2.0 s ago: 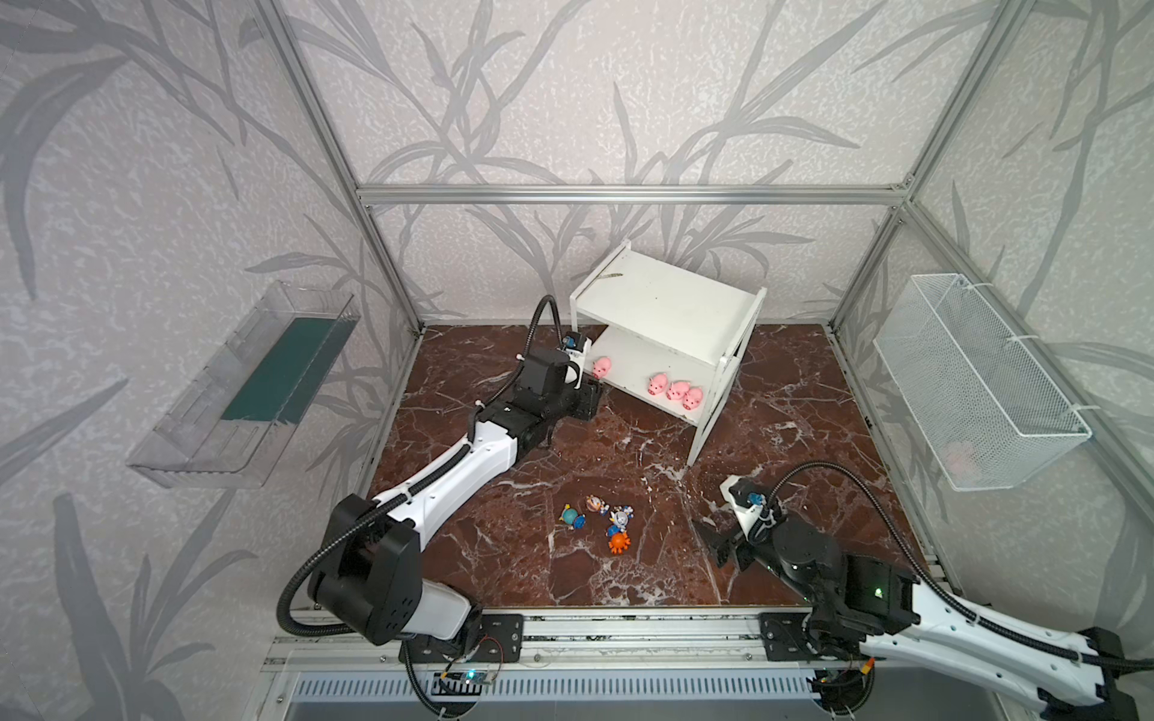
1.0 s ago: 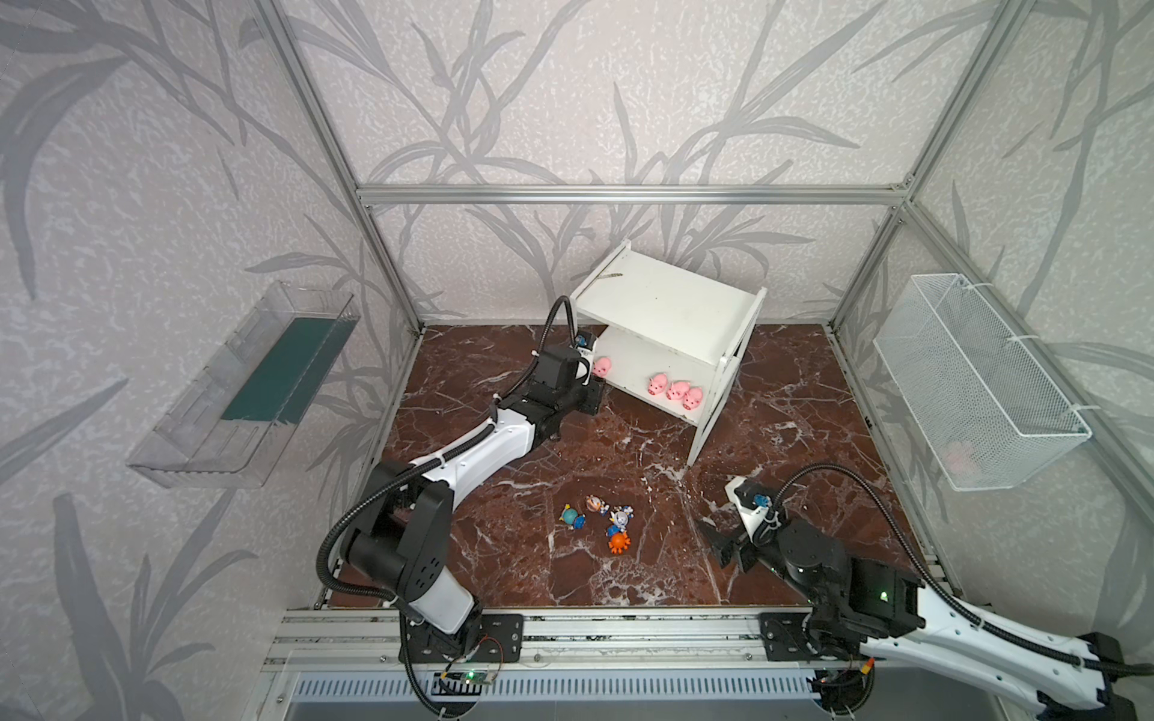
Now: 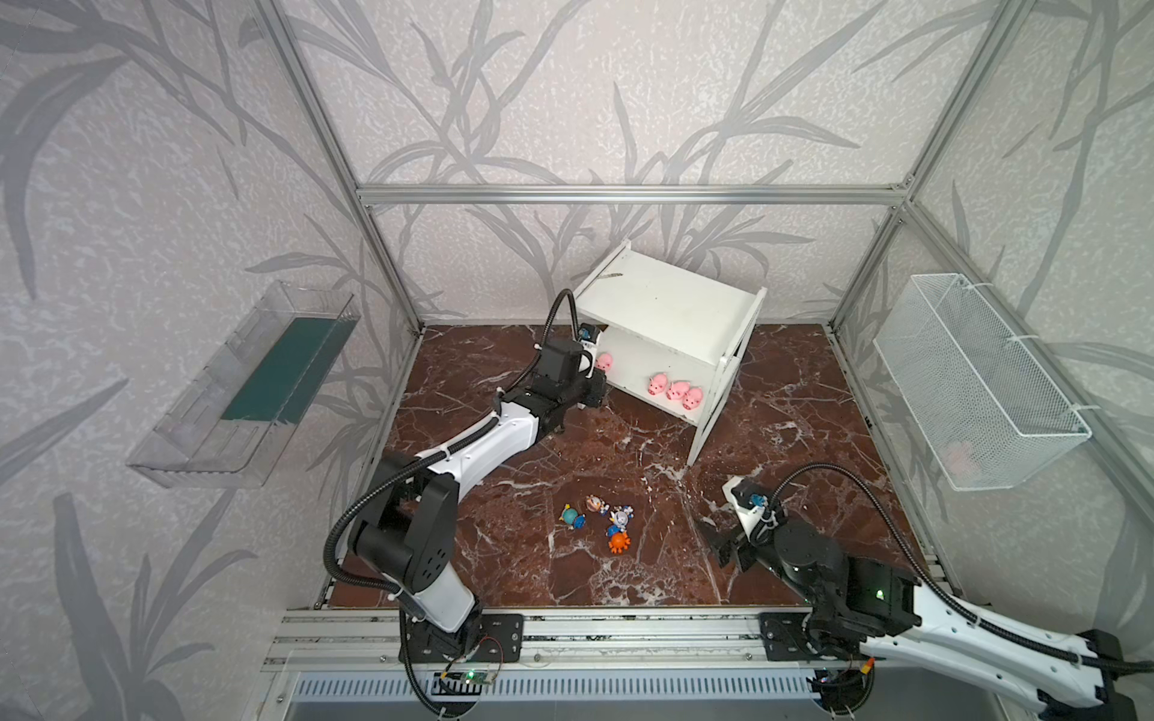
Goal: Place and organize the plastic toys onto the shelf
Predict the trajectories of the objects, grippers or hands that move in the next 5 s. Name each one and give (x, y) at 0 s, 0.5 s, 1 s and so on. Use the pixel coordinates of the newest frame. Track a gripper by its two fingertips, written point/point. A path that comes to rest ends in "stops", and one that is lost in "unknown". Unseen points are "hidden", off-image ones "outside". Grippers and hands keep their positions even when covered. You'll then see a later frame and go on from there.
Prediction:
pink pig toy: (602, 362) (604, 362) (604, 361) (604, 359) (605, 357) (612, 360) (621, 365) (631, 371) stops
left gripper: (593, 364)/(609, 371) (595, 364)/(611, 371) (595, 363)/(611, 370) (596, 361)/(613, 368) (598, 359)/(614, 366) (603, 360)/(619, 369) (611, 365)/(628, 374) (620, 371)/(637, 380) (626, 373)/(643, 382) (623, 375)/(641, 384) (613, 388)/(630, 397)

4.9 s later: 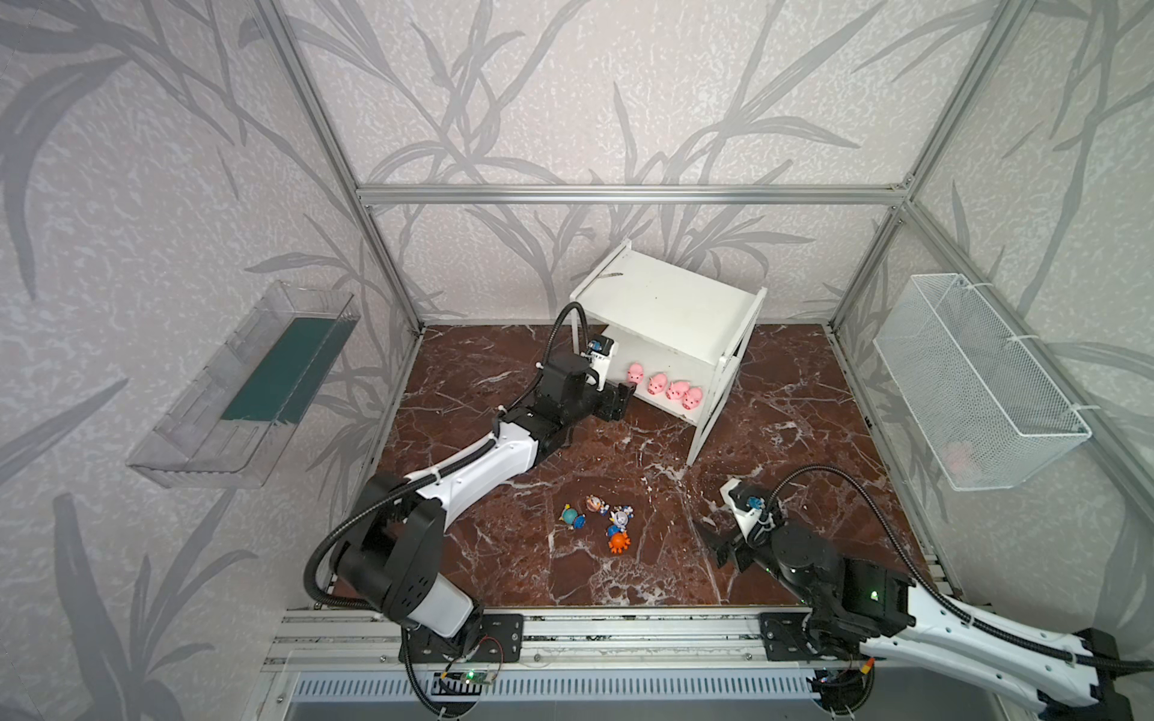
orange-haired figurine: (617, 539) (617, 539) (617, 539) (614, 539) (610, 540) (604, 539) (599, 536) (594, 533) (591, 530) hidden hidden
left gripper: (618, 382)/(635, 391) (592, 413)/(610, 418) (566, 444)/(585, 445) (558, 456)/(578, 456) (561, 459)/(581, 459) (557, 460)/(577, 459) (548, 462)/(567, 459) (539, 463)/(557, 458) (531, 463)/(548, 458) stops
right gripper: (694, 525)/(716, 516) (667, 534)/(682, 521) (640, 543)/(648, 526) (625, 548)/(629, 529) (616, 550)/(621, 530) (609, 549)/(615, 528) (603, 547)/(609, 526) (597, 545)/(603, 524) (591, 543)/(596, 523) stops

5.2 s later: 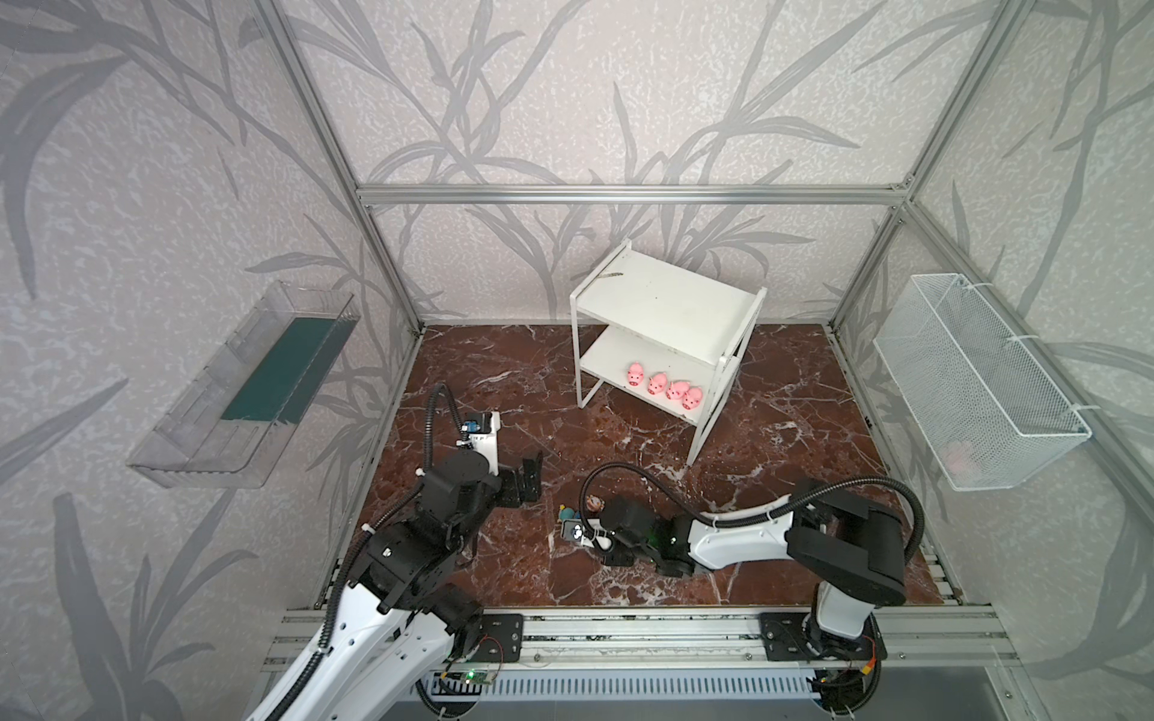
orange-haired figurine: hidden (602, 510) (633, 485) (653, 483) (664, 489) (665, 494) (658, 494) stops
left gripper: (523, 461)/(541, 456) (554, 470)/(566, 473) (590, 481)/(591, 494) (625, 479)/(620, 490) (645, 478)/(639, 493) (662, 490)/(656, 503) (659, 487)/(653, 501) stops
right gripper: (582, 539)/(588, 525) (596, 521)/(601, 510) (632, 492)/(638, 479) (650, 492)/(657, 478) (658, 498)/(666, 483) (660, 505)/(667, 488) (655, 503)/(663, 488) stops

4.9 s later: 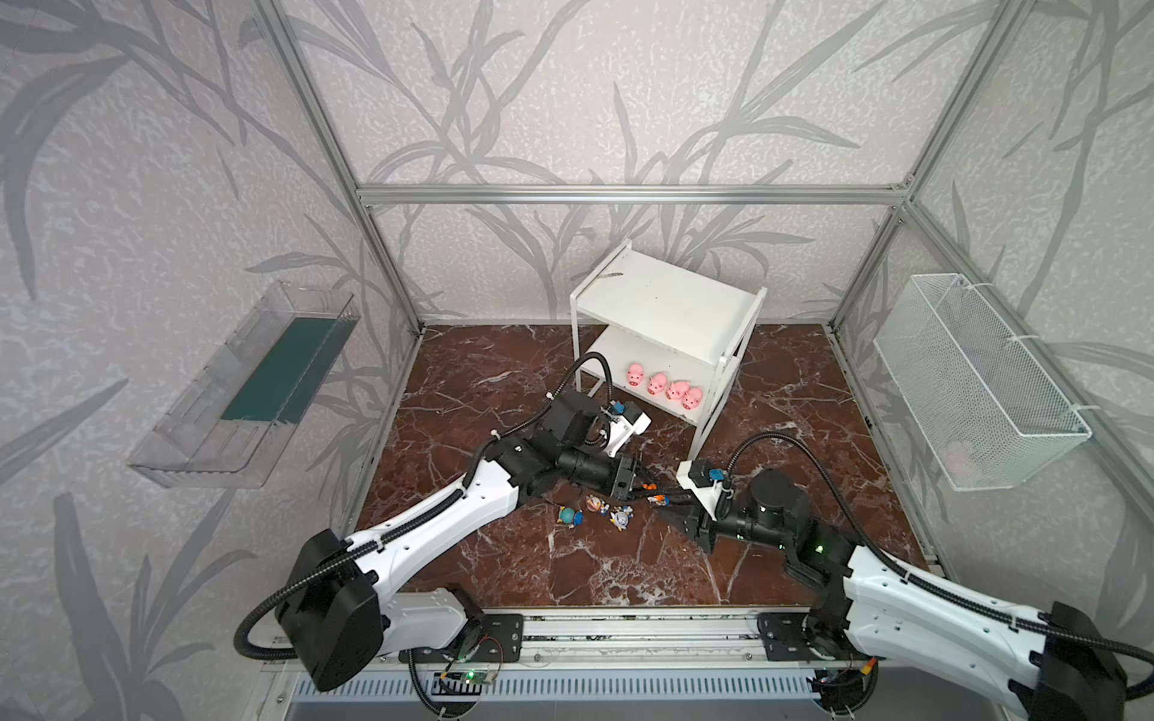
orange-haired figurine: (655, 496) (653, 490) (650, 486) (649, 481) (648, 473) (651, 451) (657, 414) (646, 458) (645, 470) stops
left gripper: (656, 481)/(651, 496) (656, 481)/(649, 496) (655, 477)/(648, 493) (655, 472)/(647, 490) (655, 464)/(646, 482) (658, 443)/(649, 461) (666, 408)/(656, 425) (657, 450)/(644, 469) (656, 461)/(643, 480) stops
right gripper: (651, 510)/(662, 488) (653, 505)/(660, 490) (653, 501)/(660, 484) (653, 500)/(660, 479) (652, 503)/(661, 479) (658, 506)/(671, 478) (673, 510)/(693, 474) (655, 515)/(673, 468) (649, 504)/(666, 469) (649, 494)/(663, 471) (651, 485)/(662, 469)

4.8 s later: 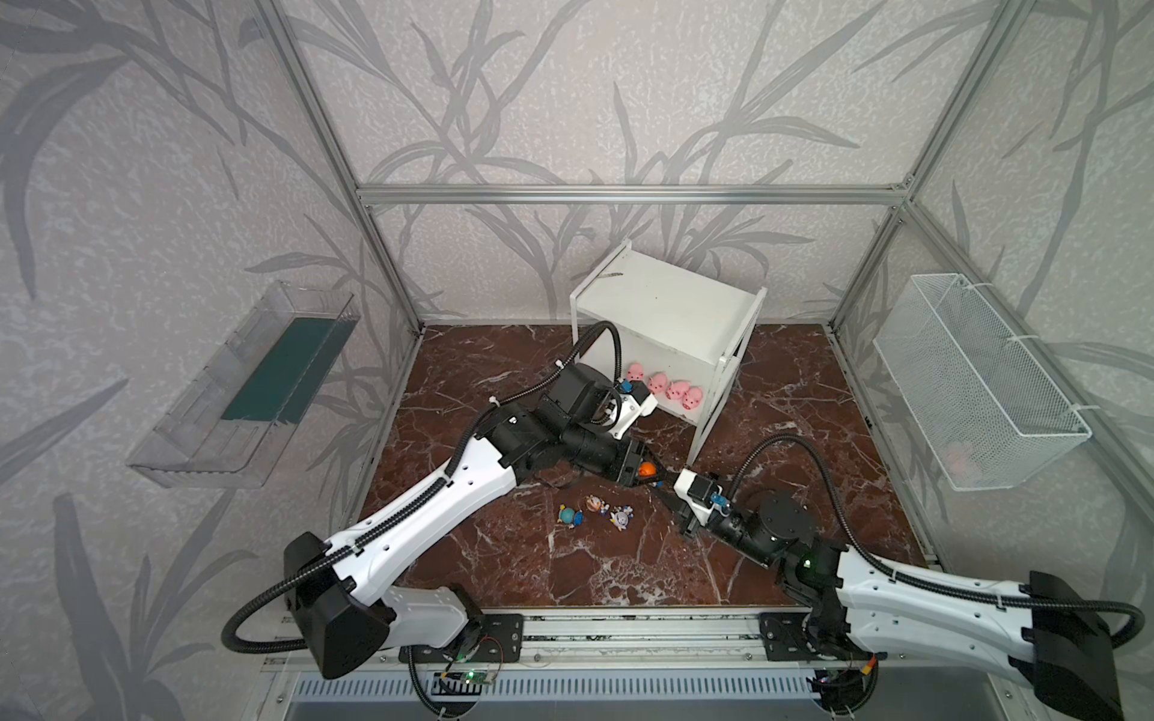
orange-haired figurine: (649, 472) (653, 465) (662, 454) (663, 454) (662, 455) (661, 447) (669, 406) hidden hidden hidden hidden
left gripper: (658, 463)/(646, 481) (656, 456)/(649, 474) (660, 445)/(656, 470) (665, 446)/(660, 468) (670, 449)/(662, 465) (674, 440)/(666, 455) (687, 398)/(679, 413) (703, 344)/(697, 359) (717, 325)/(719, 338) (722, 325)/(730, 336) (722, 329)/(732, 340)
right gripper: (651, 490)/(662, 472) (651, 478)/(662, 465) (656, 467)/(667, 456) (658, 466)/(669, 456) (658, 468)/(670, 455) (657, 472)/(674, 454) (665, 484)/(696, 455) (695, 490)/(738, 452) (719, 482)/(767, 443) (727, 479)/(776, 442) (728, 480)/(778, 443)

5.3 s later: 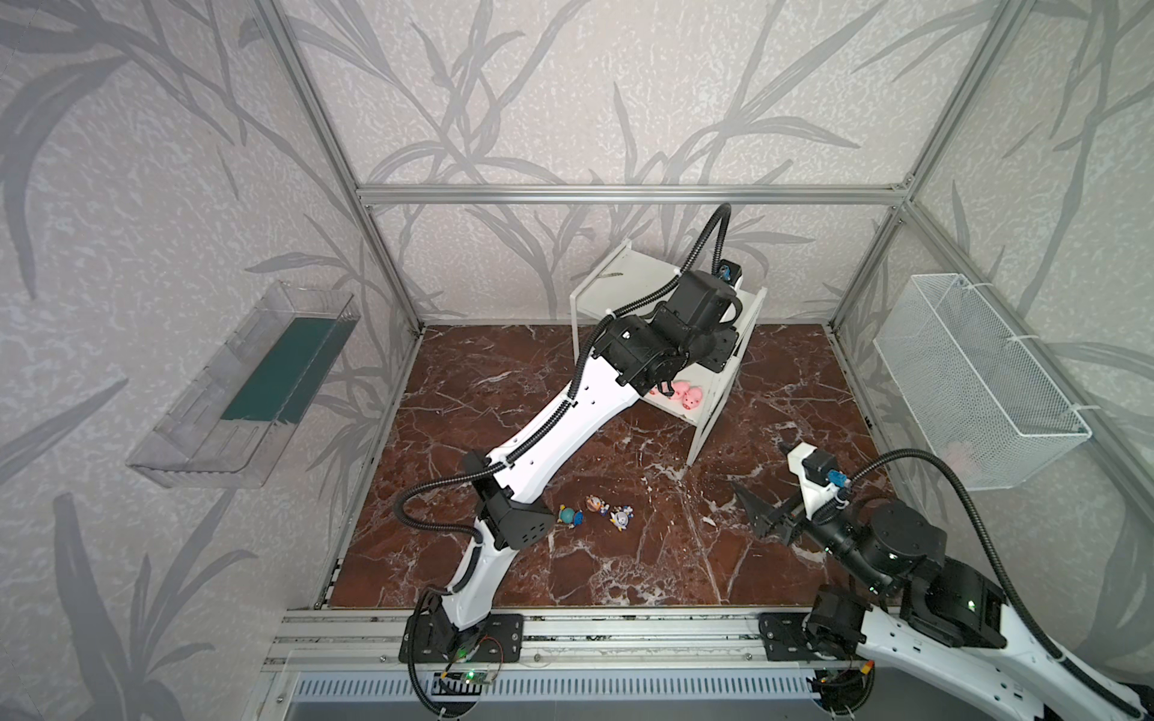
left gripper: (721, 330)/(732, 342) (721, 330)/(732, 342) (721, 330)/(732, 342) (719, 328)/(736, 340) (718, 326)/(738, 339) (718, 326)/(738, 339) (718, 326)/(739, 339) (716, 319)/(739, 330) (647, 384)/(668, 384) (592, 436)/(610, 430) (559, 465)/(577, 460)
right gripper: (730, 481)/(779, 443) (730, 481)/(779, 443) (730, 481)/(779, 443) (728, 481)/(777, 443) (727, 481)/(775, 443) (727, 481)/(775, 443) (727, 481)/(775, 443) (727, 481)/(774, 443) (696, 511)/(729, 487) (664, 525)/(685, 507) (638, 517)/(646, 501)

